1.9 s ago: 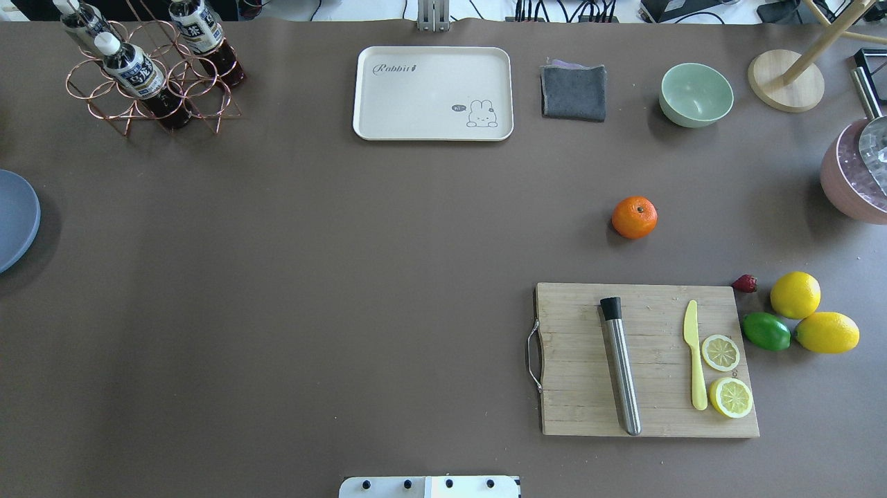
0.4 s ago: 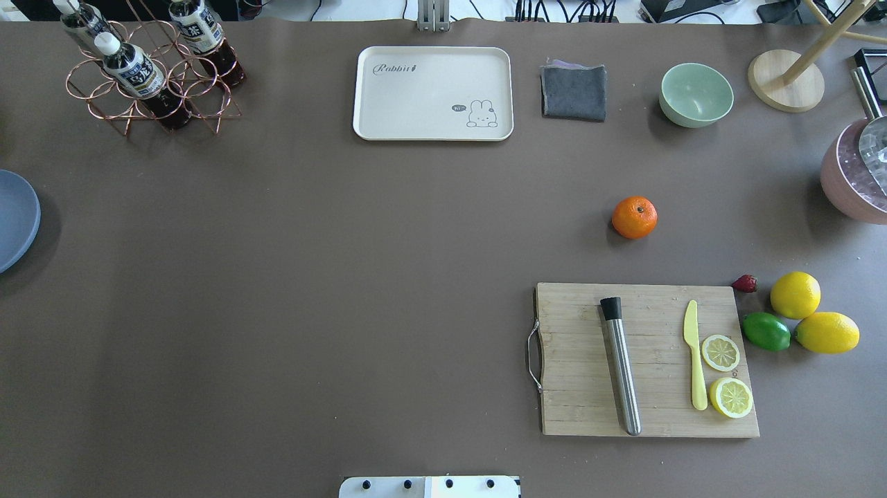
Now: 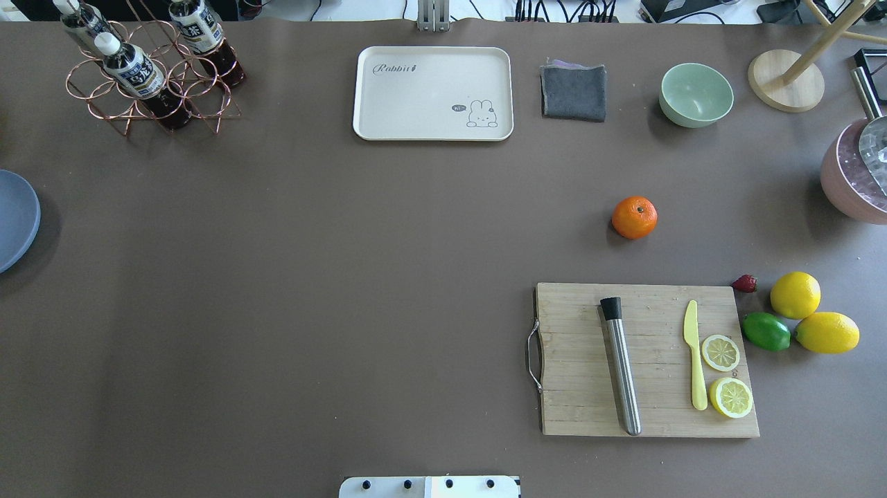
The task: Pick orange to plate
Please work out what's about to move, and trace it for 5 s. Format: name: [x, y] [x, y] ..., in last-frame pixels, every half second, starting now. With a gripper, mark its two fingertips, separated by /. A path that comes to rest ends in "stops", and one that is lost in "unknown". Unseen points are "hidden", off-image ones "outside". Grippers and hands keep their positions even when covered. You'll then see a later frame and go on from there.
blue plate: [0, 225] [0, 225] [0, 225] [0, 225] [0, 225] [0, 225] [0, 225] [0, 225] [34, 220] [113, 208] [193, 196]
robot's left gripper: outside outside outside outside outside outside outside outside outside outside [122, 208]/[124, 208]
robot's right gripper: outside outside outside outside outside [886, 206]/outside [883, 208]/outside [881, 206]/outside [869, 194]/outside [786, 173]/[828, 163] [674, 187]/[718, 180]

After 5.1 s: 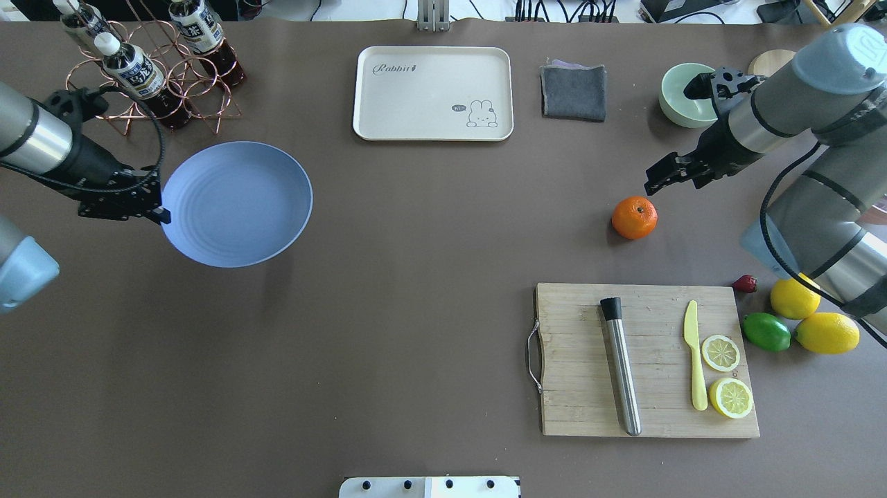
blue plate: [237, 203] [346, 247] [392, 284] [416, 296] stops
orange: [635, 217] [635, 217] [635, 217] [635, 217] [626, 215] [561, 206] [467, 242] [416, 288] [419, 300] stops
robot's left gripper: [165, 220]/[167, 219] [284, 270]/[286, 269] [327, 306]/[329, 305] [351, 317]/[354, 316] [342, 321]/[371, 306] [299, 294]/[346, 270] [203, 253]/[251, 239] [146, 234]/[195, 226] [133, 231]/[182, 225] [133, 231]/[182, 225] [101, 221]/[150, 215]
robot's right gripper: [649, 191]/[693, 184] [618, 202]/[662, 196] [612, 217]/[655, 209] [612, 220]/[654, 213] [605, 217]/[641, 212] [543, 202]/[580, 199] [444, 239]/[485, 239] [392, 288]/[435, 286] [396, 302]/[438, 299] [392, 303]/[444, 299] [427, 259]/[481, 259]

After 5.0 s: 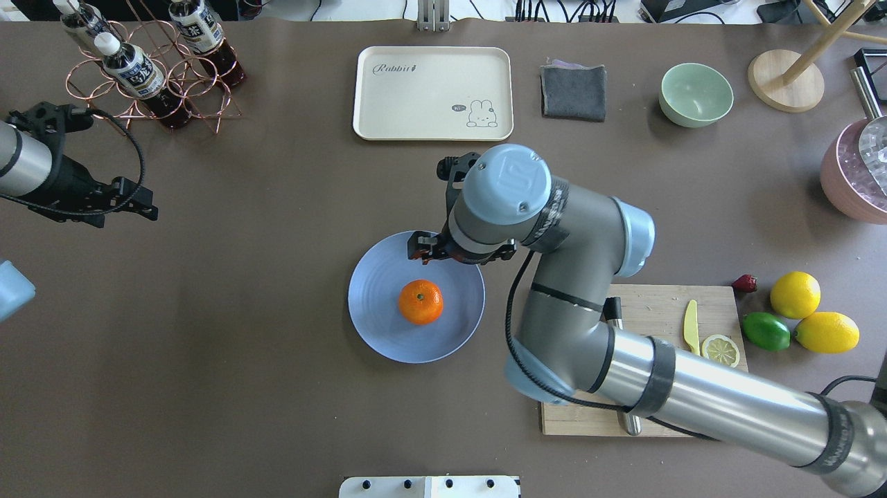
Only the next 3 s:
robot's left gripper: [101, 221]/[150, 215] outside outside outside outside outside outside
robot's right gripper: [427, 259]/[481, 259] [633, 185]/[683, 182] [844, 206]/outside outside outside stops

